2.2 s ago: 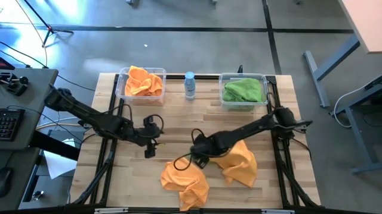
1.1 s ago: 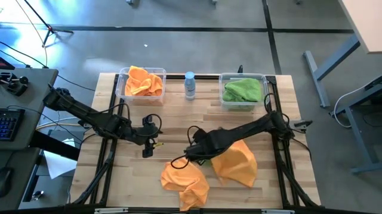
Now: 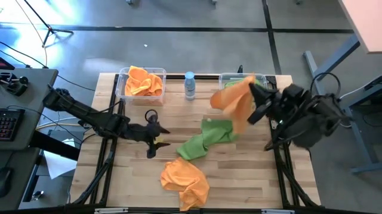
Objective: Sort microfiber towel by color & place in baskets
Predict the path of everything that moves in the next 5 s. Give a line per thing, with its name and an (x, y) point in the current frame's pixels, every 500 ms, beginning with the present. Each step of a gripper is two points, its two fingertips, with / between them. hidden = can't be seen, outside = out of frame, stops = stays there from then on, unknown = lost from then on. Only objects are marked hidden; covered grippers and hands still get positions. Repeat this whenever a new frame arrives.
orange microfiber towel: (236, 103) (222, 109) (207, 114) (201, 117) (204, 114) (196, 114) (174, 100) (155, 81) (141, 67) (136, 68) (138, 79)
robot's left gripper: (170, 133)/(170, 144) (178, 109)/(179, 121) (194, 91)/(196, 105) (210, 106)/(212, 119) (212, 111)/(214, 117) (206, 112)/(206, 112) (180, 100)/(180, 100) (151, 64)/(151, 64) (141, 52)/(141, 52) (142, 51)/(142, 51) (143, 78)/(143, 78)
robot's right gripper: (251, 84)/(251, 84) (244, 65)/(244, 65) (209, 87)/(209, 87) (198, 96)/(198, 96) (206, 90)/(206, 90) (228, 105)/(230, 102) (227, 130)/(230, 125) (221, 144)/(225, 141) (214, 136)/(218, 134) (212, 130)/(216, 128) (212, 130)/(216, 128)

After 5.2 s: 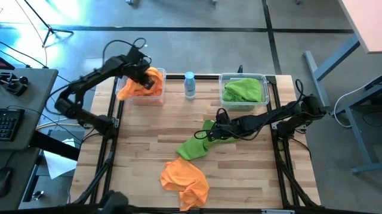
robot's left gripper: (148, 81)/(148, 81) (149, 89)/(149, 89) (149, 88)/(150, 88) (145, 77)/(149, 78) (142, 76)/(145, 78) (140, 78)/(147, 82) (140, 70)/(147, 74) (134, 76)/(142, 79) (142, 88)/(144, 89) (146, 91)/(146, 91) (145, 87)/(145, 87)

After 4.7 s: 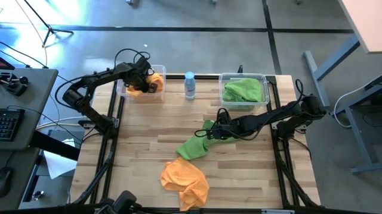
orange microfiber towel: (186, 182) (186, 182) (186, 182) (186, 182) (186, 182) (186, 182) (186, 182) (186, 182) (186, 182) (187, 183) (174, 157)
robot's left gripper: (146, 91)/(146, 91) (143, 82)/(143, 82) (139, 76)/(139, 76) (141, 81)/(143, 81) (139, 79)/(145, 81) (154, 87)/(158, 91) (166, 112)/(168, 115) (179, 146)/(179, 148) (185, 170)/(183, 174) (190, 175)/(186, 182) (173, 167)/(173, 168)
robot's right gripper: (211, 129)/(216, 128) (211, 129)/(216, 128) (213, 130)/(217, 128) (213, 133)/(217, 131) (216, 134)/(220, 132) (230, 141)/(231, 140) (238, 150)/(238, 150) (247, 146)/(247, 146) (247, 148)/(247, 148) (248, 152)/(248, 152) (248, 151)/(248, 151)

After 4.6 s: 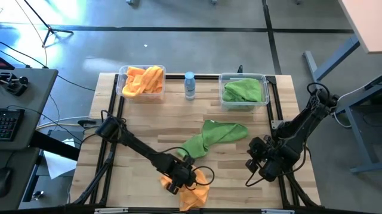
orange microfiber towel: (187, 184) (171, 151) (156, 117) (143, 90) (142, 88) stops
robot's left gripper: (190, 174)/(186, 181) (168, 163)/(168, 163) (156, 125)/(156, 125) (134, 76)/(134, 76) (144, 69)/(144, 69) (145, 75)/(145, 75) (144, 84)/(144, 84) (146, 88)/(146, 88) (145, 88)/(148, 88) (141, 79)/(145, 80) (143, 81)/(147, 83)
robot's right gripper: (248, 152)/(248, 152) (248, 151)/(248, 151) (246, 149)/(246, 149) (245, 146)/(245, 146) (242, 138)/(242, 138) (240, 136)/(240, 136) (239, 136)/(239, 136) (241, 135)/(241, 135) (240, 136)/(240, 136) (229, 132)/(231, 131) (210, 130)/(212, 124)

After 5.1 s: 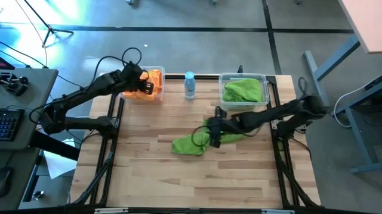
green microfiber towel: (209, 137) (209, 140) (211, 141) (222, 105) (229, 91) (235, 89) (239, 91) stops
robot's left gripper: (143, 82)/(146, 84) (149, 89)/(153, 91) (158, 98)/(160, 100) (163, 107)/(165, 109) (165, 109)/(168, 112) (168, 107)/(170, 110) (167, 104)/(170, 107) (167, 104)/(170, 106) (167, 104)/(170, 106) (167, 102)/(169, 106) (170, 108)/(171, 108)
robot's right gripper: (207, 132)/(209, 125) (205, 143)/(205, 137) (211, 142)/(211, 141) (219, 106)/(219, 106) (247, 70)/(247, 70) (247, 90)/(248, 90) (243, 92)/(243, 92) (240, 98)/(240, 98) (238, 98)/(241, 97) (244, 88)/(248, 88) (240, 92)/(240, 92)

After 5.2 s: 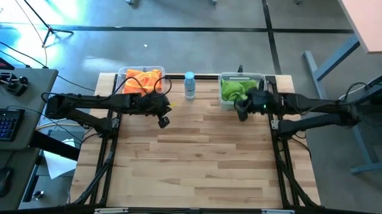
robot's left gripper: (171, 109)/(171, 109) (163, 119)/(163, 119) (154, 125)/(154, 125) (149, 128)/(149, 128) stops
robot's right gripper: (236, 101)/(236, 101) (235, 131)/(235, 131) (229, 132)/(229, 132) (228, 132)/(228, 132) (226, 135)/(226, 135) (235, 134)/(235, 134) (244, 129)/(244, 129) (240, 125)/(240, 125) stops

